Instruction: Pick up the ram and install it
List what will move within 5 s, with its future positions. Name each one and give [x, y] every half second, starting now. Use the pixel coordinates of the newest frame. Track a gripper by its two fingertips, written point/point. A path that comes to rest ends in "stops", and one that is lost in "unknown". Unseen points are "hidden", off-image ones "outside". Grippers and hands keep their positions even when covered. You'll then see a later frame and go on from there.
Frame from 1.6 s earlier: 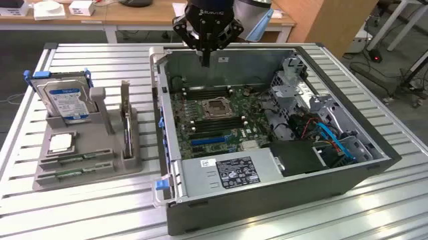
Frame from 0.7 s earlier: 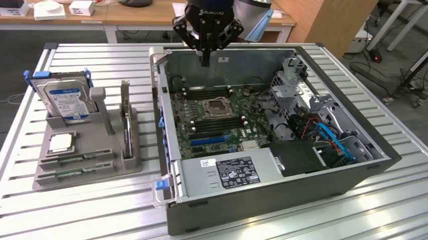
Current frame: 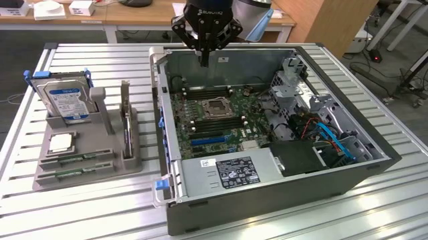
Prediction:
gripper: [203, 64]/[203, 64] [198, 64]/[198, 64] [196, 65]/[196, 65] [194, 65]/[194, 65] [192, 65]/[192, 65] [190, 65]/[190, 65] [187, 65]/[187, 65] [186, 65]/[186, 65] [182, 65]/[182, 65] [178, 66]/[178, 66] [178, 66]/[178, 66]

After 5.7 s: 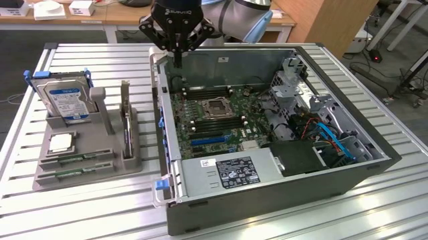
gripper: [177, 66]/[177, 66] [171, 66]/[171, 66] [164, 66]/[164, 66] [158, 67]/[158, 67] [152, 67]/[152, 67] [144, 68]/[144, 68] [136, 68]/[136, 68] [128, 69]/[128, 69] [120, 69]/[120, 69] [112, 70]/[112, 70] [106, 70]/[106, 70]

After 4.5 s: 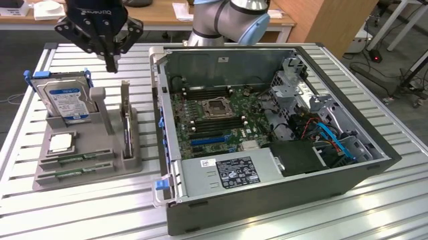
gripper: [112, 70]/[112, 70] [106, 70]/[106, 70] [100, 70]/[100, 70] [94, 71]/[94, 71] [88, 71]/[88, 71] [85, 71]/[85, 71] [84, 71]/[84, 71] [84, 71]/[84, 71] [83, 71]/[83, 71] stops

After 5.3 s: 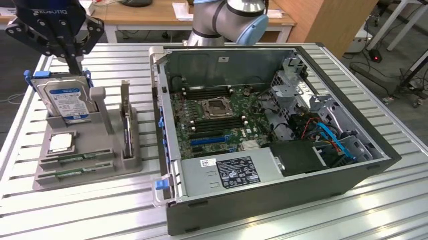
gripper: [76, 72]/[76, 72] [70, 73]/[70, 73] [62, 74]/[62, 74] [58, 75]/[58, 75] [58, 75]/[58, 75] [57, 76]/[57, 76] [56, 79]/[56, 79] [56, 81]/[56, 81] [55, 82]/[55, 82] [55, 84]/[55, 84] [54, 86]/[54, 86]

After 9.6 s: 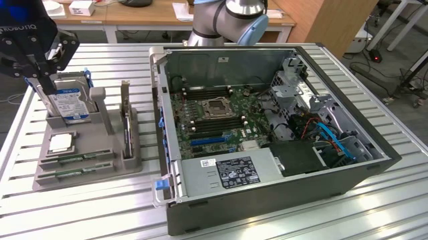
gripper: [52, 91]/[52, 91] [51, 93]/[51, 93] [51, 94]/[51, 94] [50, 96]/[50, 96] [50, 97]/[50, 97] [50, 98]/[50, 98] [50, 99]/[50, 99] [50, 101]/[50, 101] stops

